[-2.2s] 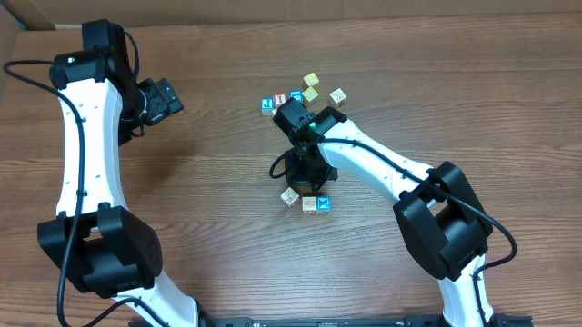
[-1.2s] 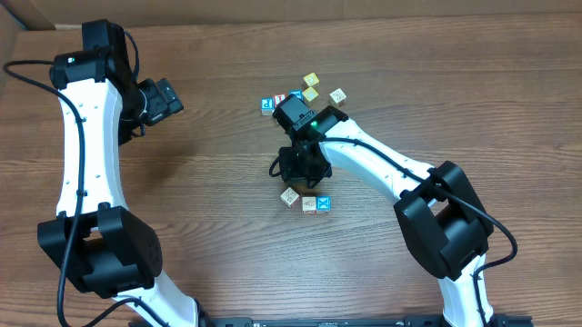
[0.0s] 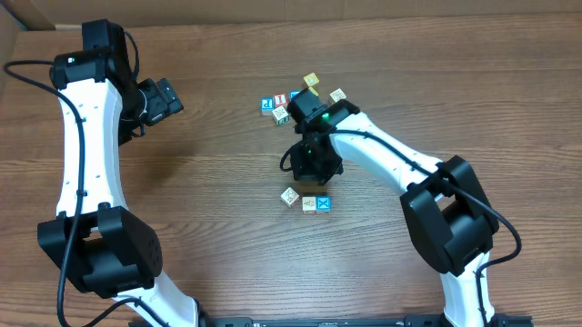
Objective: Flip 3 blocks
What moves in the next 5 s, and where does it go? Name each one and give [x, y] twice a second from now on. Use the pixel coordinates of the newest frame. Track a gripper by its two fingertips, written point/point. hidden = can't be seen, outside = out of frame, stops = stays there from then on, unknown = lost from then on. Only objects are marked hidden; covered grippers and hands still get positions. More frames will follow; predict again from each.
robot's left gripper: [135, 135]/[176, 111] [135, 135]/[176, 111] [135, 135]/[176, 111] [135, 135]/[176, 111] [135, 135]/[176, 111] [135, 135]/[176, 111] [135, 135]/[176, 111] [130, 126]/[171, 103] [137, 122]/[176, 97] [247, 158]/[247, 158] [276, 193]/[276, 193]
robot's right gripper: [304, 180]/[304, 180] [297, 191]/[297, 191] [301, 183]/[301, 183] [293, 196]/[293, 196] [316, 139]/[316, 139] [431, 98]/[474, 119] [487, 88]/[525, 117] stops

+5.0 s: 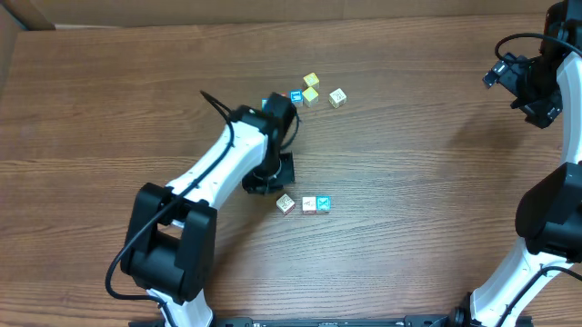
robot's left gripper: [275, 191]/[275, 191] [281, 201]/[281, 201] [273, 181]/[273, 181] [266, 205]/[266, 205] [268, 213]/[268, 213] [272, 218]/[273, 218] [277, 220]/[277, 220] [281, 212]/[281, 212] [282, 207]/[282, 207] [282, 205]/[282, 205] [283, 201]/[283, 201]

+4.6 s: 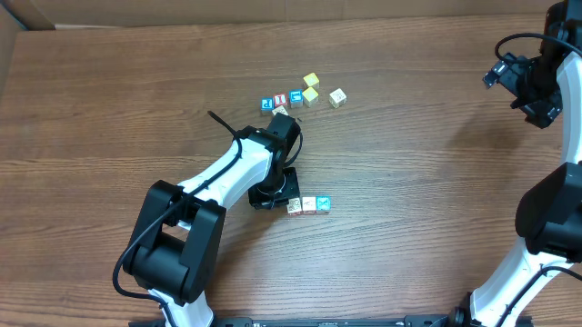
robot's left gripper: [282, 204]/[282, 204] [284, 201]/[284, 201] [272, 195]/[272, 195] [261, 138]/[262, 138] [265, 168]/[265, 168] [268, 175]/[268, 175] [270, 170]/[270, 170] [270, 171]/[270, 171] [268, 167]/[268, 167] [287, 154]/[287, 154] [280, 165]/[280, 165]
robot's right gripper: [488, 88]/[526, 118] [488, 88]/[526, 118] [488, 88]/[526, 118] [488, 88]/[526, 118] [488, 88]/[526, 117] [488, 88]/[526, 118] [488, 88]/[526, 118] [488, 88]/[526, 118] [488, 88]/[526, 118] [483, 88]/[519, 117] [452, 122]/[452, 122]

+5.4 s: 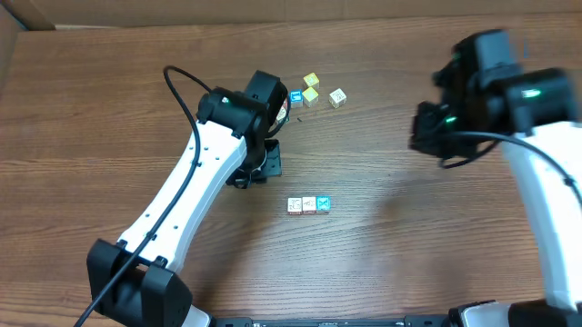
robot's left gripper: [256, 179]/[257, 179] [255, 191]/[255, 191] [263, 202]/[263, 202] [274, 201]/[274, 201] [276, 204]/[276, 204] [277, 204]/[277, 204] [281, 203]/[281, 203] [280, 203]/[280, 203] [281, 207]/[281, 207] [283, 203]/[283, 203] [283, 201]/[283, 201]
robot's right gripper: [406, 148]/[406, 148] [362, 198]/[362, 198] [359, 202]/[359, 202] [350, 201]/[350, 201] [339, 204]/[339, 204] [337, 203]/[337, 203] [333, 202]/[333, 202] stops

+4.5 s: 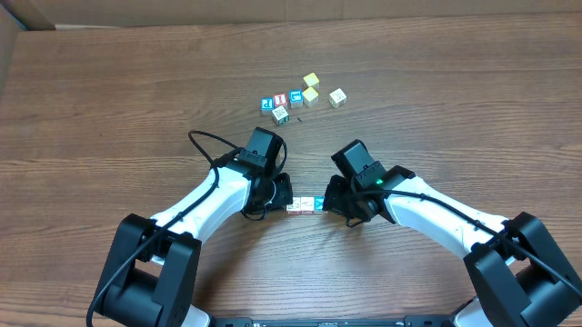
white patterned block: [294, 205] [294, 201] [295, 197] [292, 195] [290, 193] stops
white block with red edges: [307, 205] [307, 203] [307, 201] [302, 202] [296, 203] [293, 203] stops
blue X block: [321, 205] [321, 205] [320, 204] [312, 211] [302, 215] [297, 216] [295, 217] [294, 218] [294, 218] hidden hidden
robot's left gripper: [283, 203]/[283, 203] [283, 201]/[283, 201] [284, 193]/[284, 193] [283, 185]/[283, 185] stops
robot's right gripper: [331, 205]/[331, 205] [330, 204]/[330, 204] [329, 206]/[329, 206] [319, 217]/[319, 217] [305, 223]/[309, 227] [303, 224]/[306, 228] [297, 227]/[301, 233] [296, 227]/[300, 232] [294, 227]/[298, 233] [293, 232]/[294, 232] [298, 209]/[298, 209]

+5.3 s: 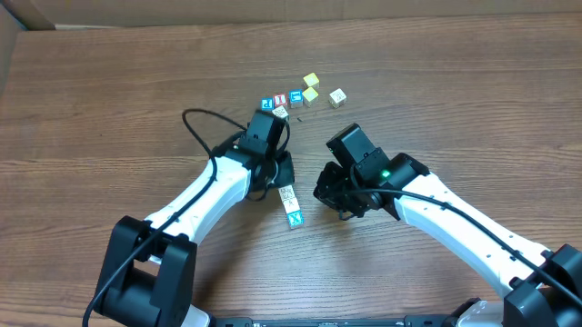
robot's left gripper: [281, 173]/[282, 173] [272, 171]/[272, 171] [279, 163]/[279, 163] [287, 171]/[288, 171] [282, 172]/[282, 172] [282, 172]/[282, 172] [277, 149]/[277, 149] [270, 167]/[270, 167] [284, 172]/[284, 172] [284, 174]/[284, 174] [284, 178]/[285, 178]
robot's right gripper: [320, 198]/[320, 198] [321, 207]/[321, 207] [303, 239]/[303, 239] [303, 250]/[304, 249] [306, 249]/[306, 249] [303, 249]/[305, 244] [306, 242]/[306, 242] [304, 243]/[304, 243] [304, 243]/[304, 243] [301, 238]/[301, 238] [300, 238]/[300, 238]

